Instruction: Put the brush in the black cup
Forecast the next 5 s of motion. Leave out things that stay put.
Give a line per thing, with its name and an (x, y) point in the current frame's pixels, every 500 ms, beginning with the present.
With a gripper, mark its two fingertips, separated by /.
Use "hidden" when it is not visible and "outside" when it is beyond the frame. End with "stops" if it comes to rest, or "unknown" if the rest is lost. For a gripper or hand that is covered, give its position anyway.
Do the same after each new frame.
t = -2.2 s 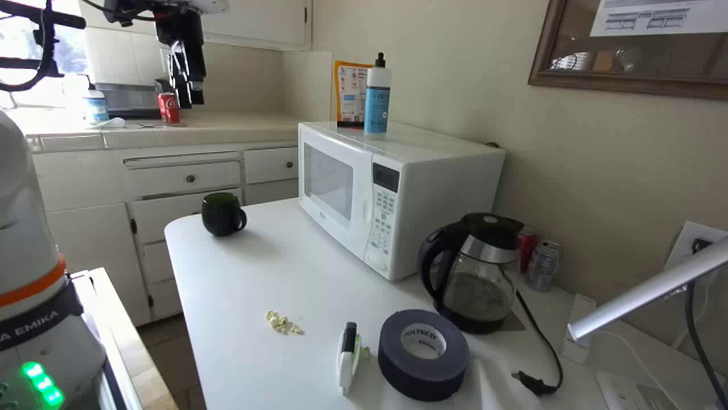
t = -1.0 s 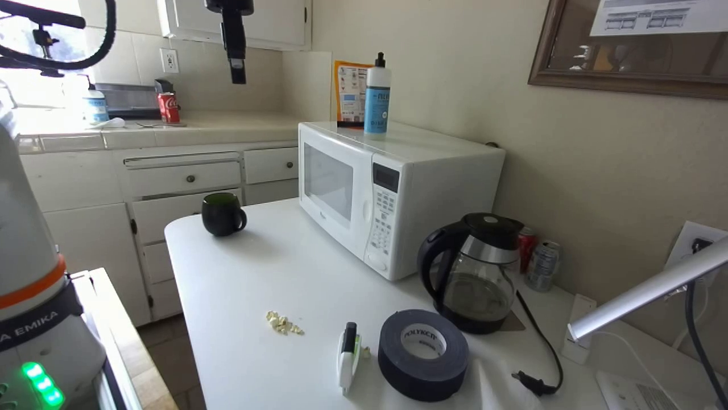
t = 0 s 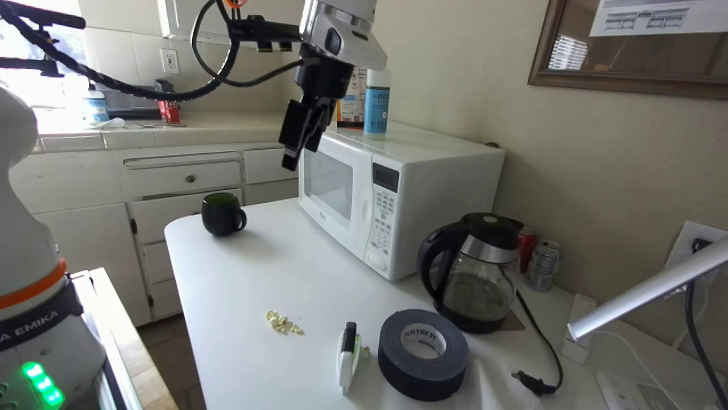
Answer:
gripper: (290, 168)/(309, 151) (293, 175)/(314, 158) (287, 221)/(290, 193) (291, 256)/(281, 223) (308, 265)/(280, 233) (360, 298)/(305, 277) (377, 303)/(319, 289) (374, 314)/(317, 300) (370, 345)/(318, 330) (366, 354)/(339, 346) (354, 339)/(341, 338)

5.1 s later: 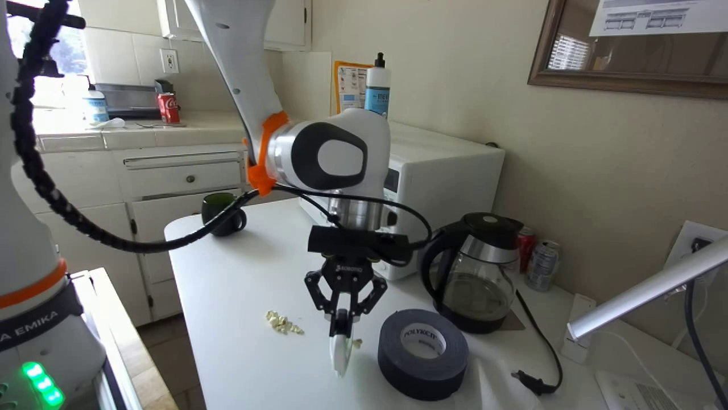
white and green scrub brush: (342, 343) (308, 288) (301, 278) (262, 242) (241, 200) (236, 182) (231, 182) (227, 182) (228, 177) (227, 180) (223, 185)
gripper: (347, 333)/(334, 333) (311, 276)/(300, 279) (310, 274)/(299, 276) (268, 235)/(260, 238) (245, 192)/(238, 195) (238, 172)/(234, 174) (232, 186)/(228, 189) (227, 179)/(224, 182) (226, 167)/(224, 169) (225, 171)/(224, 174) (220, 178)/(219, 180)

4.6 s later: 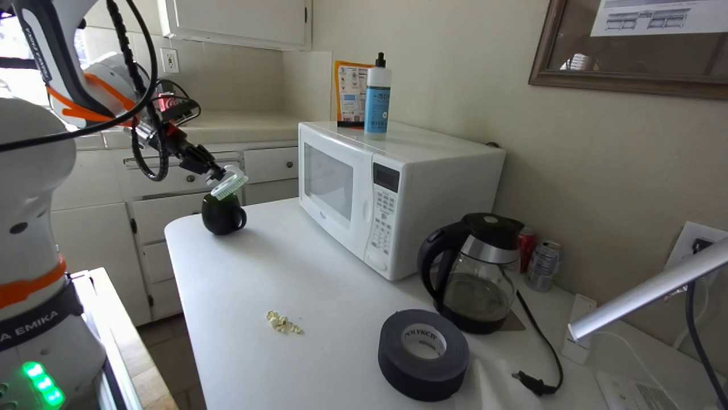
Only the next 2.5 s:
gripper: (224, 173)/(223, 176) (219, 178)/(218, 181) (218, 171)/(215, 180) (229, 149)/(220, 165) (265, 133)/(248, 156) (318, 154)/(290, 179)

